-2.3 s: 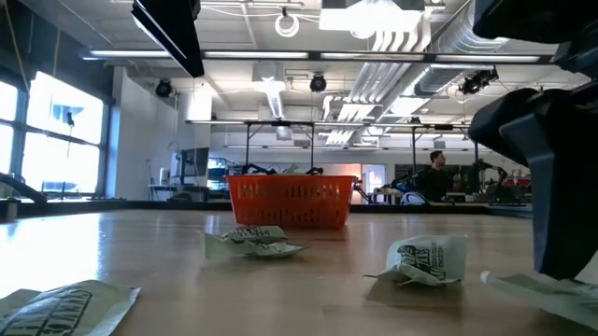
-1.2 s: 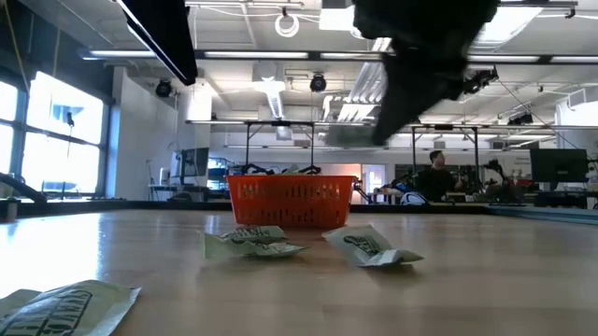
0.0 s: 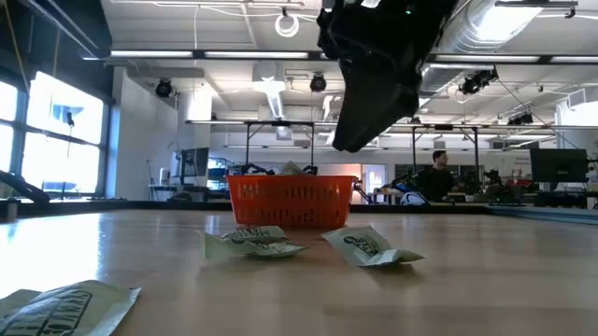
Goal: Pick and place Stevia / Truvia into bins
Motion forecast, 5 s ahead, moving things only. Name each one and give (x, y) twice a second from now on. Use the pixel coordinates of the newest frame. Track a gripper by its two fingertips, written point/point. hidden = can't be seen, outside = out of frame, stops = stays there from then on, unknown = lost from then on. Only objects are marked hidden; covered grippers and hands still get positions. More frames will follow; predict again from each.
pale green sweetener packet: (292, 173) (292, 173) (283, 174) (278, 174) (282, 175) (288, 176) hidden hidden hidden hidden hidden
pale green sweetener packet: (255, 235) (255, 235) (255, 235) (255, 235) (255, 235) (255, 235) (255, 235) (255, 235) (255, 235) (255, 235) (254, 210)
robot's left gripper: (104, 58)/(106, 47) (100, 62)/(102, 55) (111, 71)/(115, 69) (111, 71)/(118, 70) (113, 75)/(120, 74) (108, 89)/(115, 89) (110, 89)/(116, 88) (138, 105)/(135, 96) (237, 153)/(235, 139) (248, 206)/(246, 196) (247, 242)/(248, 245)
robot's right gripper: (336, 146)/(346, 151) (308, 169)/(309, 170) (299, 193)/(301, 195) (273, 135)/(276, 137) (266, 150)/(268, 151) (278, 196)/(280, 196) (266, 154)/(269, 155) (350, 124)/(350, 127) (518, 123)/(504, 123) (525, 116)/(525, 113) (471, 97)/(482, 97)

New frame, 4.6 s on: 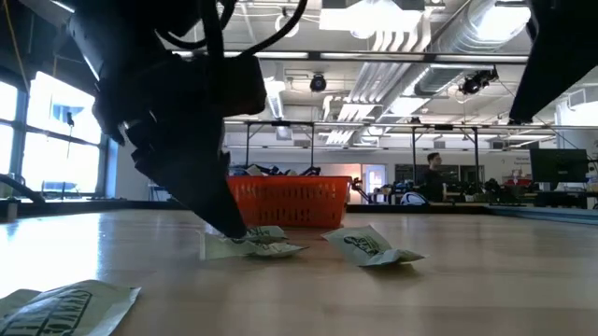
pale green sweetener packet: (369, 246) (369, 246) (369, 246) (369, 246) (369, 246) (369, 246) (390, 254) hidden hidden hidden hidden
pale green sweetener packet: (255, 235) (254, 203) (270, 175) (260, 173) (257, 175) stops
robot's left gripper: (242, 235)/(240, 234) (246, 234)/(246, 235) (293, 139)/(294, 139) (263, 134)/(269, 113) (180, 95)/(176, 62) (97, 143)/(71, 139) (84, 172)/(48, 179) (81, 175)/(45, 182) (83, 177)/(59, 173) (141, 160)/(121, 138) (225, 227)/(203, 212)
robot's right gripper: (515, 117)/(517, 113) (456, 85)/(469, 88) (425, 17)/(435, 25) (434, 52)/(440, 58) (384, 142)/(377, 146) (336, 203)/(344, 200) (381, 281)/(391, 262) (353, 218)/(356, 217) (313, 154)/(319, 156) (317, 142)/(335, 151) (435, 129)/(450, 131)

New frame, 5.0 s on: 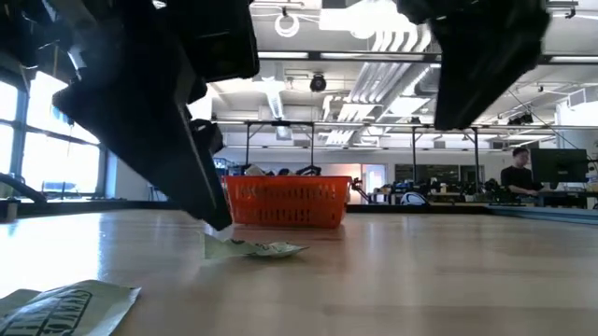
pale green sweetener packet: (249, 247) (249, 247) (271, 217) (283, 192) (292, 172) stops
pale green sweetener packet: hidden hidden hidden hidden hidden hidden hidden (439, 259) (388, 201) (314, 150) (293, 168)
robot's left gripper: (225, 227)/(203, 212) (248, 286)/(239, 310) (277, 227)/(277, 229) (313, 170)/(313, 171) (286, 140)/(293, 133) (226, 80)/(224, 73) (204, 57)/(199, 48) (195, 61)/(190, 54) (144, 86)/(135, 88) (17, 159)/outside (23, 190)/outside
robot's right gripper: (435, 129)/(450, 131) (465, 124)/(479, 125) (519, 119)/(527, 120) outside (580, 107)/(572, 111) outside outside outside (356, 193)/(357, 193) (300, 149)/(303, 149) (320, 148)/(337, 152)

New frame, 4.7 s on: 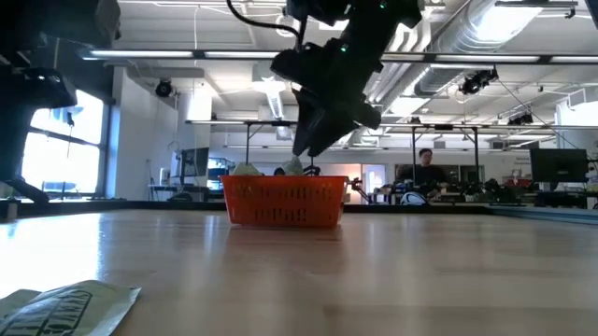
pale green sweetener packet: hidden hidden hidden hidden (58, 248) (198, 168) (282, 140) (284, 170) stops
robot's left gripper: outside (20, 227)/outside outside outside (66, 295)/(52, 305) (229, 150)/(228, 151) (286, 150)/(287, 148) (229, 103)/(223, 92) (108, 50)/(89, 31) (60, 62)/(41, 37) (98, 103)/outside
robot's right gripper: (296, 152)/(307, 155) (360, 150)/(372, 147) (382, 137)/(397, 127) (384, 138)/(399, 125) (401, 140)/(419, 125) (440, 133)/(459, 121) (458, 130)/(473, 119) (389, 99)/(384, 113) (247, 94)/(211, 110) (218, 162)/(208, 181) (365, 100)/(365, 103)

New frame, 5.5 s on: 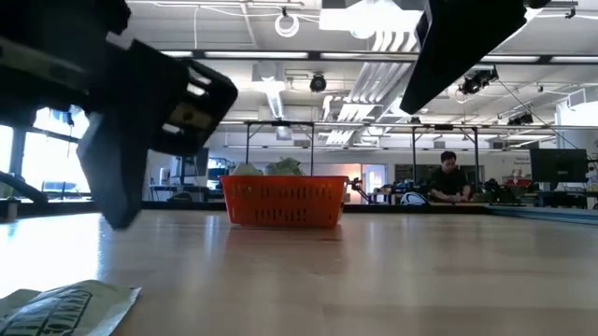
pale green sweetener packet: (64, 313) (98, 278) (285, 94) (301, 137) (314, 172) stops
robot's left gripper: (129, 221)/outside outside (280, 108)/(278, 107) (300, 159)/(302, 158) (300, 56)/(305, 36) outside outside (128, 6)/outside (146, 47)/(126, 12) (131, 130)/(120, 106) (132, 128)/(118, 108)
robot's right gripper: (405, 110)/(404, 110) (417, 119)/(419, 115) (481, 101)/(487, 98) (485, 100)/(491, 97) (484, 98)/(487, 97) outside outside/(382, 6) outside/(429, 6) outside/(449, 22) (451, 40)/(438, 73) (452, 91)/(441, 114)

